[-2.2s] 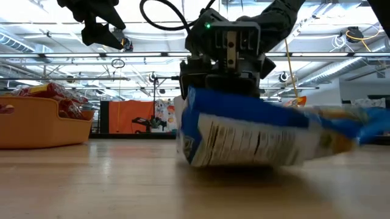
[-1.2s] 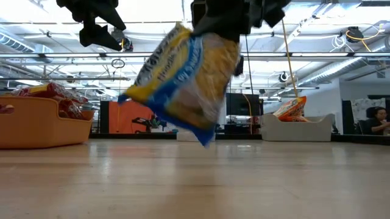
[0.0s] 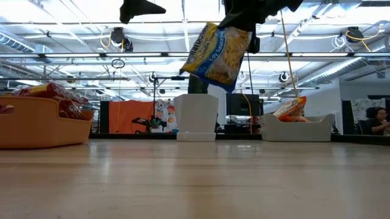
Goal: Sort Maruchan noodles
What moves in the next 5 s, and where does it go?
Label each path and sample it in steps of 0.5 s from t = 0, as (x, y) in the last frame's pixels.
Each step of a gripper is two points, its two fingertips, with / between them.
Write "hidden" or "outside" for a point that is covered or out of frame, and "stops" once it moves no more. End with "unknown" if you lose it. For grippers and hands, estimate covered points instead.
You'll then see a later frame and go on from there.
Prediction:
blue and yellow Maruchan noodle packet: (218, 57) (226, 45) (235, 33) (240, 46) (235, 135) (235, 136) (235, 136) (235, 136) (235, 136) (235, 136) (235, 124)
robot's left gripper: (166, 10)/outside (175, 8)/outside (195, 5)/outside (202, 15)/outside (200, 16)/outside (201, 20)/outside (200, 27)/(211, 4) (198, 32)/(209, 11) (197, 37)/(208, 16) (196, 39)/(208, 17) (190, 52)/(203, 32)
robot's right gripper: (220, 27)/(220, 27) (229, 12)/(229, 12) (237, 2)/(237, 2) (242, 0)/(242, 0) outside (245, 54)/(246, 56) (258, 106)/(262, 113) (272, 131)/(274, 135) (277, 136)/(277, 137) (266, 138)/(266, 140) (260, 132)/(260, 132)

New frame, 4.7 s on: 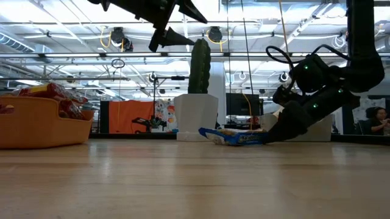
blue and yellow Maruchan noodle packet: (235, 136) (235, 115) (235, 94) (233, 75) (230, 62) (229, 50) (232, 44) (231, 45) (233, 39) (237, 26) (236, 23)
robot's left gripper: (194, 42)/(207, 21) (189, 52)/(203, 33) (191, 49)/(203, 32) (194, 43)/(204, 30) (194, 47)/(205, 36) (209, 57)/(217, 44) (217, 46)/(221, 34) (217, 45)/(219, 39) (218, 45)/(220, 36) (222, 24)/(226, 15) (222, 25)/(225, 16)
robot's right gripper: (263, 139)/(264, 141) (256, 119)/(256, 119) (255, 76)/(255, 76) (243, 46)/(243, 46) (235, 25)/(235, 25) (234, 18)/(234, 18) (234, 11)/(234, 11) (235, 12)/(235, 12) (239, 6)/(239, 15) outside outside/(241, 8)

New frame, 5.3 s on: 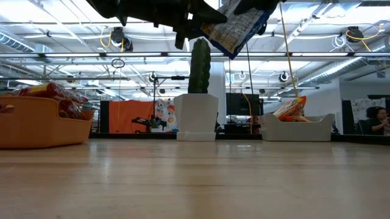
robot's left gripper: (221, 28)/(225, 20) (221, 28)/(225, 20) (192, 42)/(195, 24) (172, 51)/(174, 35) (175, 44)/(178, 22) (181, 29)/(189, 2) (178, 16)/outside (176, 15)/outside (175, 14)/outside stops
robot's right gripper: (237, 13)/(236, 30) (237, 17)/(236, 24) (248, 12)/(248, 20) outside outside outside outside outside outside outside outside

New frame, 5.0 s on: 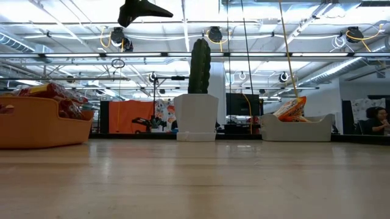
robot's left gripper: (173, 15)/outside (174, 15)/outside outside outside outside outside outside (162, 1)/(162, 1) (141, 11)/(141, 11) (120, 17)/(120, 16) (111, 41)/(111, 41)
robot's right gripper: outside outside outside outside (308, 2)/(308, 2) (300, 16)/(300, 16) (317, 9)/(317, 9) (328, 22)/(328, 22) (320, 36)/(320, 36) (312, 48)/(312, 48) (306, 56)/(306, 56)

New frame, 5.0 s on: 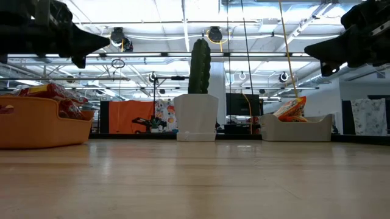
robot's left gripper: (110, 41)/(110, 41) (111, 42)/(111, 42) (111, 49)/(111, 49) (111, 49)/(111, 49) (111, 50)/(111, 50) (109, 57)/(109, 57) (101, 41)/(101, 41) (94, 43)/(94, 43) (92, 52)/(92, 52) stops
robot's right gripper: (305, 56)/(305, 56) (303, 58)/(303, 58) (303, 58)/(303, 58) (302, 59)/(302, 59) (300, 69)/(300, 69) stops

